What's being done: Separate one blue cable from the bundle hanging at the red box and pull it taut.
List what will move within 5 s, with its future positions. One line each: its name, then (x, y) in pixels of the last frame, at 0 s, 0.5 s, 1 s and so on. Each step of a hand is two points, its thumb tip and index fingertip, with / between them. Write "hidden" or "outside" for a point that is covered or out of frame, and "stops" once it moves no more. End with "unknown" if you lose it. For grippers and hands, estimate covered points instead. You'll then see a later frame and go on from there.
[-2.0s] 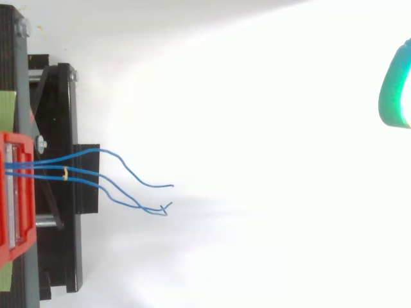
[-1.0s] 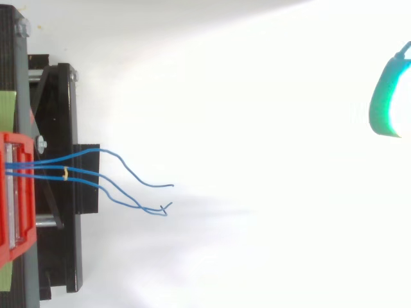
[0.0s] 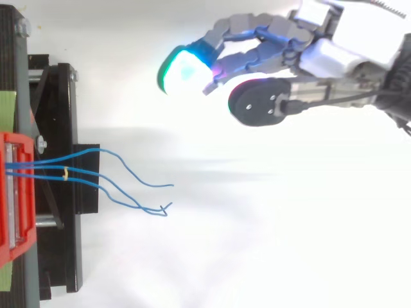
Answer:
blue cable with arched bend: (98, 150) (98, 150) (100, 157) (103, 163) (106, 169) (110, 165) (113, 160) (117, 156) (122, 155) stops
blue cable with hooked end: (96, 174) (96, 174) (100, 181) (103, 188) (107, 194) (113, 193) (119, 192) (125, 191) (129, 191) (131, 192) (131, 187)
blue cable with yellow tie: (92, 184) (92, 184) (96, 190) (101, 197) (105, 203) (110, 204) (114, 204) (119, 204) (120, 215) (109, 219) (105, 228)
robot hand with glowing fingertips: (226, 103)/(177, 94) (155, 132)/(122, 124) (133, 161)/(104, 153) (110, 191)/(86, 182) (88, 220)/(67, 210) (85, 219)/(70, 210) (83, 217)/(72, 209) (80, 216)/(74, 209) (82, 216)/(77, 210) (87, 228)/(77, 212) (81, 205)/(79, 212)

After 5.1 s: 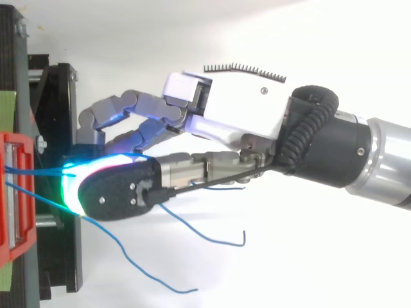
blue cable with arched bend: (125, 155) (122, 143) (123, 141) (124, 138) (124, 135) (128, 129) (146, 119) (154, 109) (155, 103) (155, 109) (155, 132)
blue cable with hooked end: (131, 186) (131, 177) (130, 169) (129, 162) (128, 153) (131, 144) (145, 135) (152, 122) (153, 117) (153, 123) (152, 150)
blue cable with yellow tie: (105, 230) (93, 214) (93, 213) (94, 211) (94, 210) (94, 209) (95, 205) (96, 201) stops
robot hand with glowing fingertips: (80, 198)/(79, 212) (87, 226)/(76, 201) (82, 210)/(76, 193) (77, 194)/(75, 185) (75, 180)/(76, 177) (75, 171)/(76, 170) (77, 168)/(76, 163) (81, 172)/(75, 159) (82, 166)/(76, 152) (80, 177)/(74, 158) (74, 184)/(73, 175)

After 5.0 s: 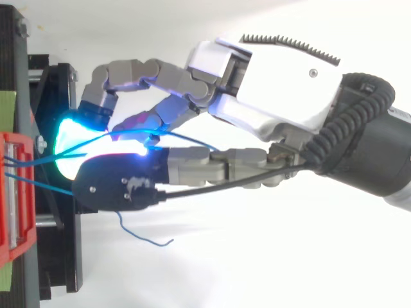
blue cable with arched bend: (155, 132) (159, 157) (157, 165) (159, 168) (157, 167) (155, 169) (151, 168) (152, 171) (155, 179) stops
blue cable with hooked end: (152, 150) (148, 171) (148, 179) (152, 185) (140, 187) (144, 190) (139, 191) (140, 191) (143, 202) (134, 205) (132, 225)
blue cable with yellow tie: (96, 201) (96, 200) (96, 200) (96, 200) (96, 200) (96, 200) (96, 200) (96, 200) (96, 201) (95, 203) (94, 210)
robot hand with glowing fingertips: (74, 184)/(73, 175) (75, 207)/(71, 189) (74, 207)/(73, 195) (74, 203)/(73, 195) (76, 208)/(74, 196) (84, 223)/(77, 198) (92, 236)/(81, 199) (78, 209)/(80, 200) (80, 225)/(78, 207) (81, 225)/(78, 206) (95, 262)/(83, 208)

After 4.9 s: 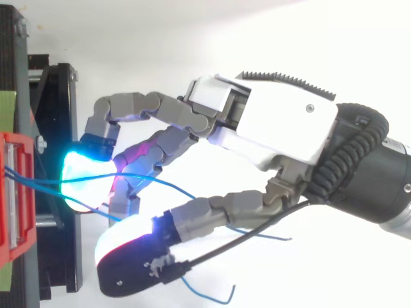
blue cable with arched bend: (152, 179) (155, 180) (156, 180) (156, 181) (154, 185) (158, 194) (157, 186) (151, 171) (147, 159) (147, 150) (148, 143)
blue cable with hooked end: (131, 226) (136, 224) (126, 234) (124, 232) (115, 231) (92, 210) (95, 203) stops
blue cable with yellow tie: (94, 209) (94, 212) (92, 215) (92, 215) (92, 219) (88, 227) stops
robot hand with glowing fingertips: (99, 269)/(82, 208) (82, 230)/(87, 210) (101, 275)/(89, 210) (84, 233)/(90, 214) (90, 256)/(86, 215) (103, 271)/(83, 217) (90, 230)/(90, 214) (91, 204)/(96, 205) (96, 197)/(100, 197) (99, 196)/(103, 191) (99, 170)/(106, 175)

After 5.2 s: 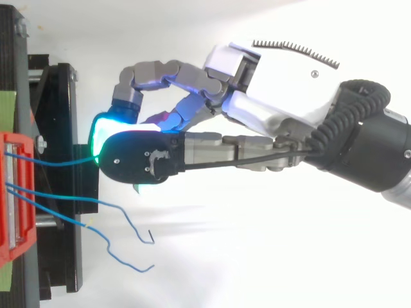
blue cable with arched bend: (148, 140) (152, 139) (153, 142) (153, 152) (153, 157) (154, 151) (154, 150) (154, 153) (154, 154) (154, 156) (154, 158)
robot hand with glowing fingertips: (100, 160)/(107, 169) (100, 166)/(107, 169) (99, 174)/(105, 174) (99, 182)/(105, 180) (100, 184)/(105, 181) (100, 186)/(105, 183) (99, 188)/(105, 184) (99, 194)/(105, 188) (103, 206)/(105, 192) (104, 203)/(106, 194) (100, 183)/(106, 194)

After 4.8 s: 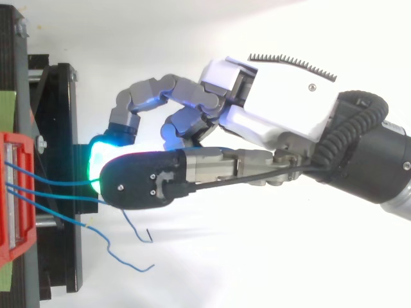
blue cable with arched bend: (154, 157) (154, 159) (153, 167) (152, 175) (150, 189) (148, 191) (148, 192) (148, 193) (148, 194) (149, 196) (151, 198)
robot hand with glowing fingertips: (102, 186)/(106, 194) (96, 178)/(107, 195) (97, 191)/(106, 201) (97, 204)/(106, 207) (100, 223)/(107, 215) (106, 238)/(108, 218) (105, 238)/(111, 220) (101, 228)/(116, 222) (101, 231)/(118, 222) (112, 228)/(128, 221) (122, 224)/(137, 219)

